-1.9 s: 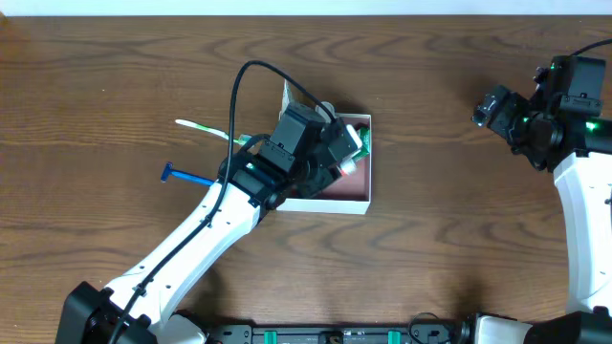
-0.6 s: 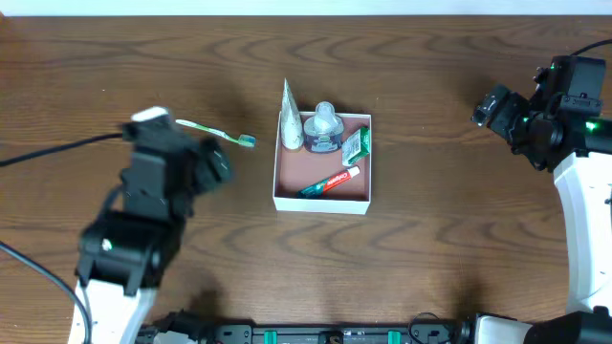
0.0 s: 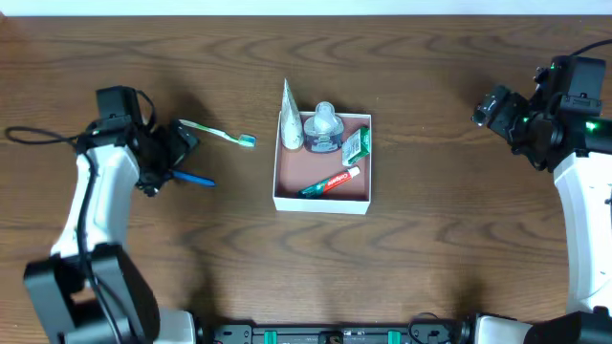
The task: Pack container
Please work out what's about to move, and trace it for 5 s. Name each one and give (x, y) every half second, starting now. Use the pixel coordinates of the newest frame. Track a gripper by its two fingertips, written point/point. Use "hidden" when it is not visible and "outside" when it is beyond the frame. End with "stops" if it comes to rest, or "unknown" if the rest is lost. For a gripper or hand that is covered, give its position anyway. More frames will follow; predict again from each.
blue razor: (186, 177) (186, 177) (186, 177) (186, 179) (185, 183) (188, 157) hidden hidden (316, 174) hidden (317, 174)
robot's left gripper: (165, 178)/(193, 144) (171, 191)/(200, 159) (172, 199)/(199, 170) (175, 188)/(190, 173) (181, 181)/(182, 180) (186, 161)/(187, 160) (261, 115)/(263, 116) (316, 144)/(317, 146) (318, 128)/(331, 169) (336, 128)/(363, 178) (259, 170)/(307, 197)

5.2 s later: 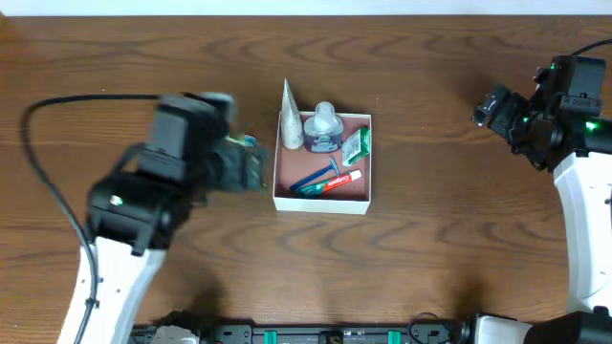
green and white toothbrush: (218, 133) (218, 133) (218, 133) (218, 133) (218, 133) (218, 133) (218, 133) (218, 133) (219, 135) (221, 144) (220, 159)
robot's left gripper: (205, 151)/(259, 153) (168, 120)/(211, 98) (186, 139)/(222, 115) (193, 153)/(227, 130) (194, 161)/(228, 139) (192, 159)/(229, 143) (195, 106)/(237, 108) (198, 98)/(237, 113) (203, 116)/(239, 133) (204, 132)/(240, 147) (198, 161)/(238, 163)

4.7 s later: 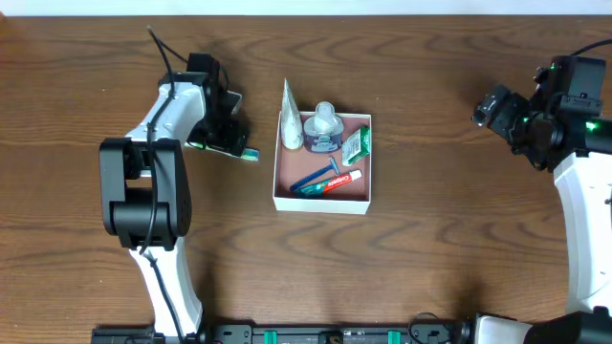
green and white toothbrush: (221, 149) (219, 166) (219, 169) (219, 169) (219, 169) (219, 169) (220, 168) (221, 167) (231, 172) (230, 166) (252, 153)
robot's left gripper: (202, 142)/(240, 152) (198, 167)/(239, 166) (199, 156)/(239, 160) (196, 152)/(236, 161) (202, 164)/(238, 178) (205, 165)/(234, 176) (207, 163)/(235, 173) (221, 165)/(233, 168) (231, 172)/(233, 173) (231, 177)/(232, 177) (216, 122)/(217, 122)

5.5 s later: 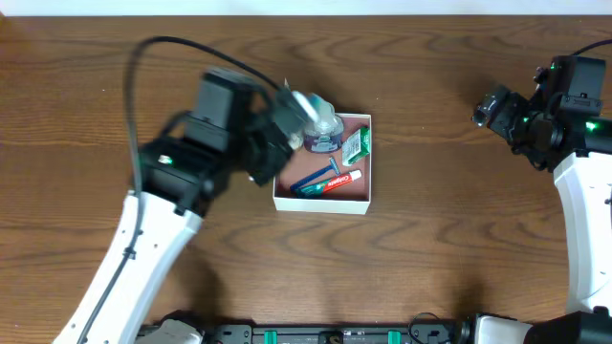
green and white toothbrush: (289, 140) (337, 168) hidden (317, 197) hidden (317, 197) stops
robot's left gripper: (287, 138)/(288, 139) (331, 164)/(331, 165) (328, 161)/(328, 171) (327, 148)/(329, 183) (335, 151)/(347, 209) (268, 194)/(293, 259) (177, 219)/(237, 247) (146, 225)/(212, 225) (124, 218)/(192, 221) (139, 203)/(203, 210) (161, 183)/(219, 192)

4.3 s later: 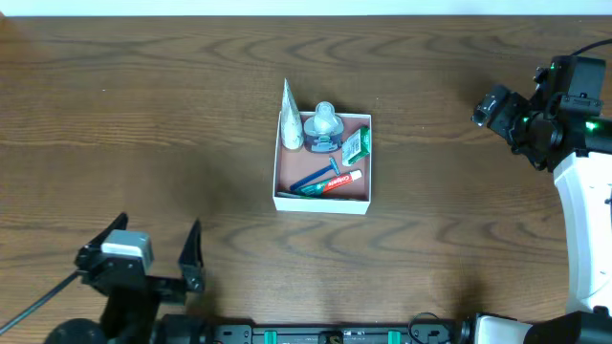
robot's left gripper: (129, 215)/(196, 222) (156, 188)/(215, 197) (172, 179)/(227, 189) (173, 182)/(226, 190) (180, 191)/(229, 198) stops
robot's right gripper: (479, 106)/(519, 134) (479, 107)/(519, 134) (479, 107)/(519, 134) (479, 107)/(519, 134) (479, 107)/(519, 134) (479, 107)/(519, 134) (479, 107)/(519, 134) (479, 107)/(519, 134) (484, 99)/(528, 125) (482, 135)/(530, 153) (460, 174)/(514, 172)

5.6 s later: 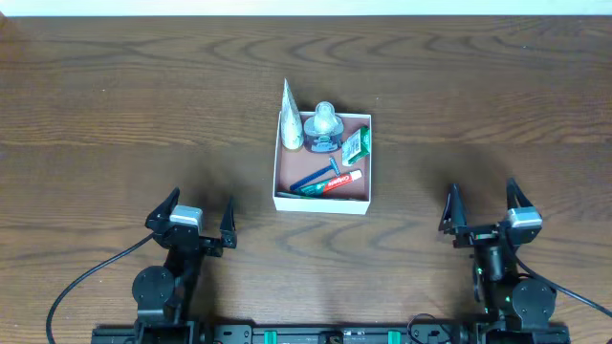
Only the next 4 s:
robot's right gripper: (453, 184)/(508, 180) (446, 188)/(499, 183) (441, 194)/(492, 189) stops

